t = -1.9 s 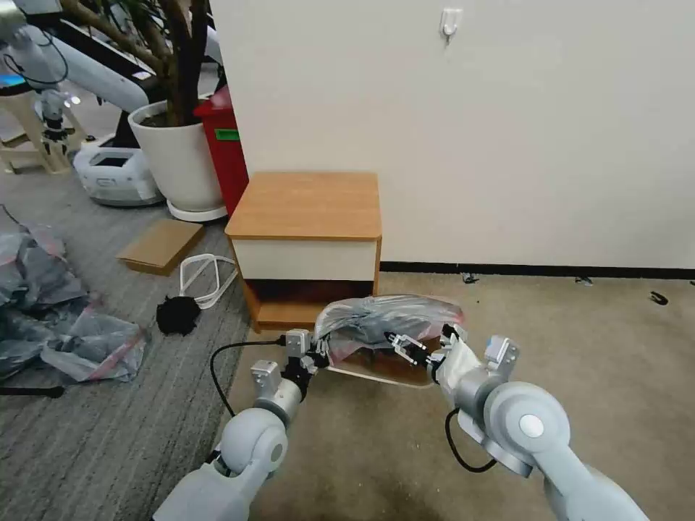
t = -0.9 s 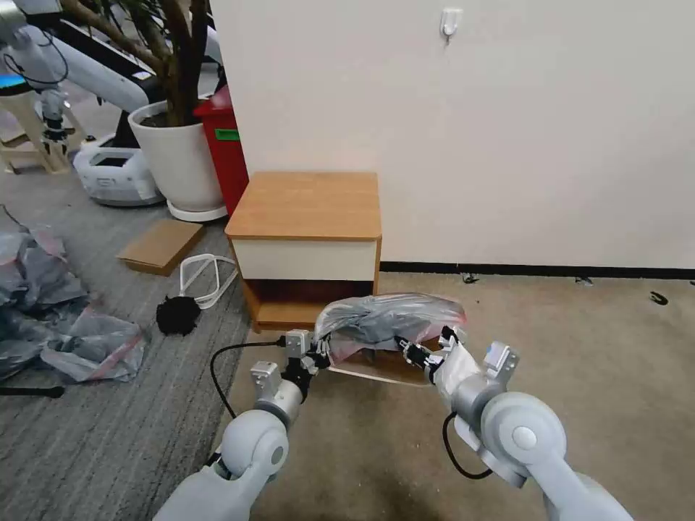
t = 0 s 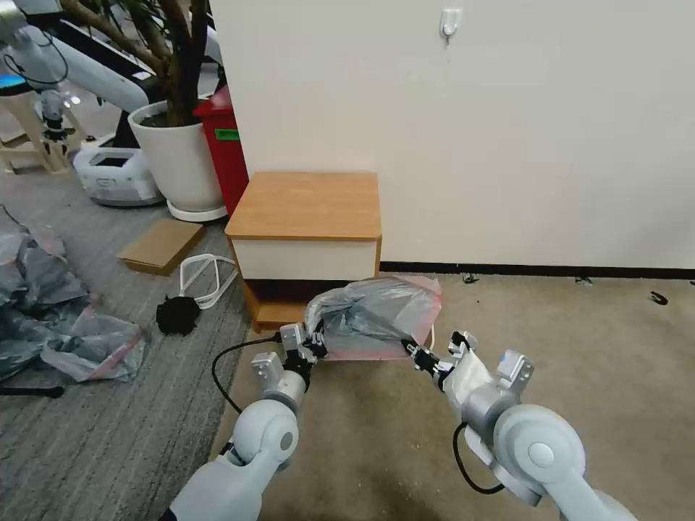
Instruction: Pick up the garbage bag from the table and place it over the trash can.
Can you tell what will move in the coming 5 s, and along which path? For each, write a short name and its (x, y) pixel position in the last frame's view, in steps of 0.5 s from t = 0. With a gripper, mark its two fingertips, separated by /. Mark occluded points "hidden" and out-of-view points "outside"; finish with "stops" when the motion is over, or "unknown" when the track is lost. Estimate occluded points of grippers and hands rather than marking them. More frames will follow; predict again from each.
gray garbage bag with pink edge: (375, 318) (376, 318) (376, 321) (374, 320) (377, 320) (382, 325) (378, 328) (368, 328) (362, 327) (355, 328) (355, 333)
pale green trash can: (372, 323) (372, 325) (372, 326) (371, 323) (373, 323) (377, 328) (374, 329) (366, 329) (360, 328) (353, 329) (352, 334)
robot's left gripper: (321, 322)/(322, 322) (322, 320)/(323, 320) (320, 320)/(322, 320) (319, 319)/(320, 319) (320, 317)/(322, 317) (328, 327)/(329, 326) (327, 332)/(328, 332) (312, 329)/(313, 328) (306, 330)/(307, 330) (300, 331)/(301, 330) (298, 329)/(300, 328)
robot's right gripper: (404, 342)/(404, 341) (409, 348)/(409, 347) (412, 352)/(412, 352) (410, 353)/(410, 353) (421, 354)/(421, 354) (424, 352)/(424, 352) (430, 354)/(427, 352) (439, 366)/(415, 355) (447, 361)/(412, 345) (448, 353)/(419, 341) (446, 332)/(417, 327)

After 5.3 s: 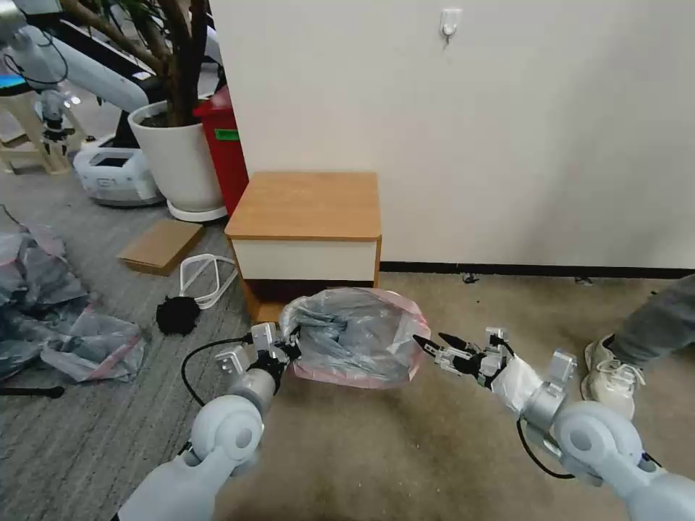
gray garbage bag with pink edge: (355, 338) (357, 342) (358, 344) (359, 345) (360, 345) (363, 346) (365, 346) (366, 344) (368, 342) (371, 342) (366, 335)
pale green trash can: (352, 338) (355, 342) (356, 344) (356, 345) (358, 345) (360, 346) (362, 346) (362, 345) (364, 344) (366, 343) (364, 337)
robot's left gripper: (298, 328)/(299, 327) (302, 331)/(303, 331) (302, 333)/(304, 332) (302, 334)/(303, 333) (304, 333)/(305, 332) (308, 333)/(309, 333) (308, 333)/(310, 333) (310, 334)/(311, 334) (311, 336)/(312, 336) (315, 336)/(316, 336) (313, 330)/(315, 330)
robot's right gripper: (441, 335)/(416, 336) (429, 334)/(412, 337) (421, 333)/(416, 334) (422, 330)/(421, 331) (423, 333)/(420, 334) (422, 332)/(417, 334) (420, 333)/(419, 333) (427, 329)/(427, 330) (436, 329)/(436, 329) (437, 337)/(437, 337) (432, 342)/(431, 342)

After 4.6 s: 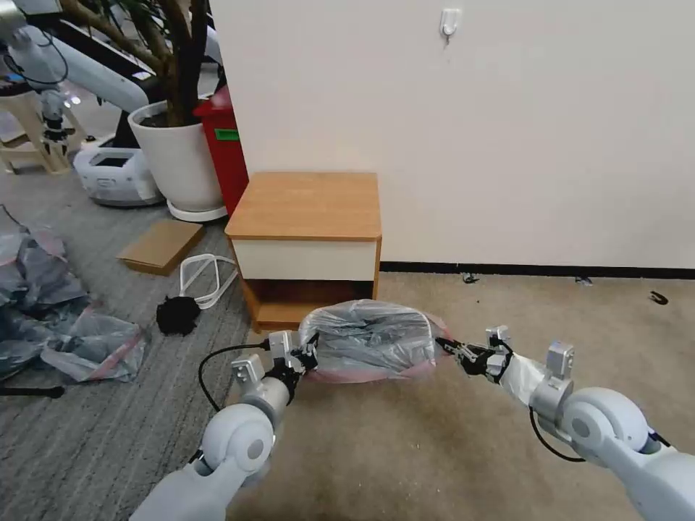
gray garbage bag with pink edge: (371, 342) (365, 333) (361, 332) (362, 327) (364, 322) (366, 319) (368, 316) (367, 320) (363, 328) (359, 336) (367, 342)
pale green trash can: (367, 343) (364, 335) (361, 334) (362, 333) (364, 331) (366, 329) (368, 328) (367, 331) (363, 337) (359, 343) (367, 347)
robot's right gripper: (437, 339)/(437, 339) (431, 342)/(430, 342) (430, 339)/(430, 339) (433, 337)/(433, 337) (435, 335)/(434, 335) (439, 333)/(431, 334) (451, 337)/(447, 338) (465, 331)/(454, 333) (474, 319)/(456, 324) (460, 303)/(442, 310) (431, 299)/(429, 301)

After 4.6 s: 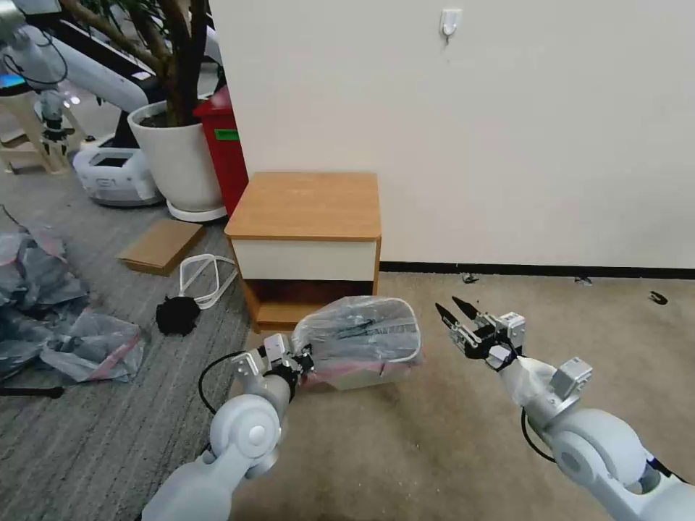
gray garbage bag with pink edge: (358, 338) (370, 343) (381, 348) (393, 358) (404, 368) (413, 374) (422, 379) (431, 385) (437, 388) (441, 390) (442, 392)
pale green trash can: (358, 344) (369, 348) (379, 351) (390, 360) (402, 369) (411, 375) (420, 380) (428, 384) (434, 387) (437, 388) (439, 390)
robot's left gripper: (309, 347)/(310, 346) (315, 343)/(316, 343) (328, 334)/(329, 334) (341, 336)/(342, 337) (349, 342)/(350, 342) (357, 345)/(358, 345) (367, 347)/(368, 348) (374, 351)/(375, 351) (377, 354)/(378, 354) stops
robot's right gripper: (455, 299)/(438, 306) (426, 306)/(426, 306) (403, 346)/(403, 347) (407, 369)/(407, 369) (405, 367)/(405, 367) (404, 367)/(404, 368) (404, 375)/(404, 375) (407, 377)/(407, 377) stops

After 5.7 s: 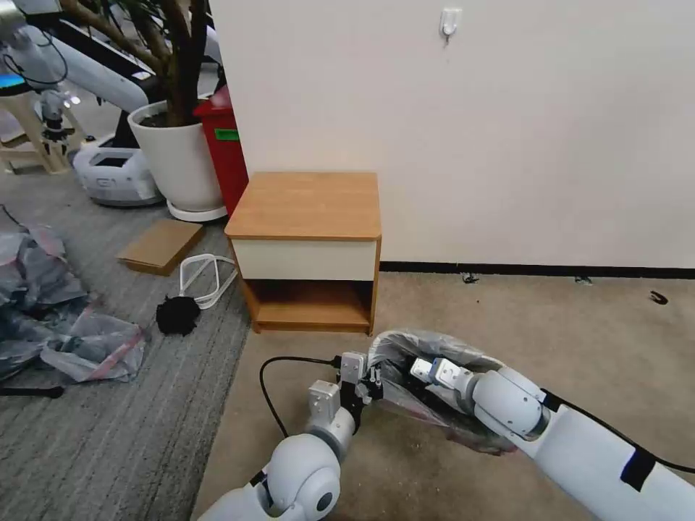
gray garbage bag with pink edge: (440, 389) (437, 383) (438, 383) (440, 386) (437, 384) (426, 372) (405, 371) (394, 377) (389, 384) (393, 388) (397, 390)
pale green trash can: (437, 386) (433, 383) (434, 383) (437, 386) (433, 384) (421, 373) (400, 375) (388, 385) (385, 394) (388, 398) (393, 398)
robot's left gripper: (379, 355)/(381, 355) (374, 354)/(376, 354) (375, 355)/(376, 355) (377, 358)/(378, 359) (374, 357)/(375, 357) (362, 355)/(363, 355) (340, 367)/(341, 367) (332, 380)/(333, 380) (330, 390)/(331, 389) (318, 393)/(334, 389) (316, 391)/(343, 385)
robot's right gripper: (412, 378)/(411, 379) (417, 376)/(416, 376) (404, 379)/(404, 379) (405, 372)/(405, 373) (413, 371)/(413, 371) (422, 351)/(422, 351) (454, 248)/(445, 252) (491, 226)/(453, 230) (497, 233)/(447, 238) (500, 235)/(450, 239) (503, 237)/(453, 240)

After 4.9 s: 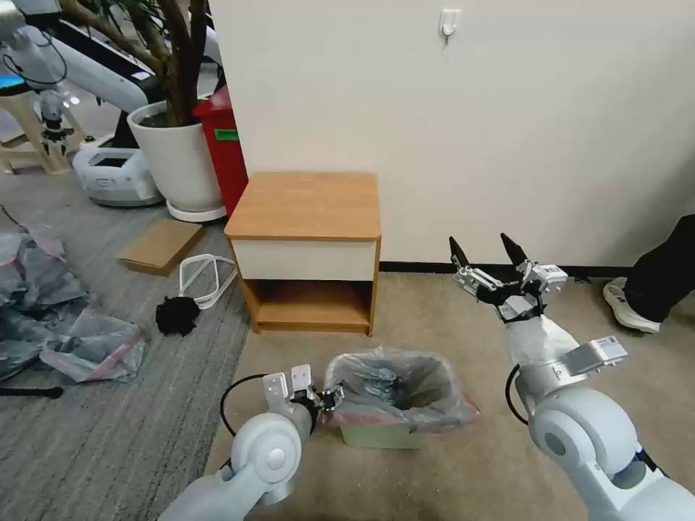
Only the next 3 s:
robot's left gripper: (315, 393)/(341, 387) (318, 388)/(344, 381) (317, 365)/(343, 361) (212, 258)/(262, 260) (152, 307)/(212, 309) (156, 341)/(215, 340) (161, 344)/(220, 341)
robot's right gripper: (503, 236)/(453, 239) (506, 235)/(456, 238) (526, 231)/(472, 236) (606, 238)/(529, 249) (533, 301)/(475, 309) (523, 324)/(470, 329) (568, 312)/(506, 314)

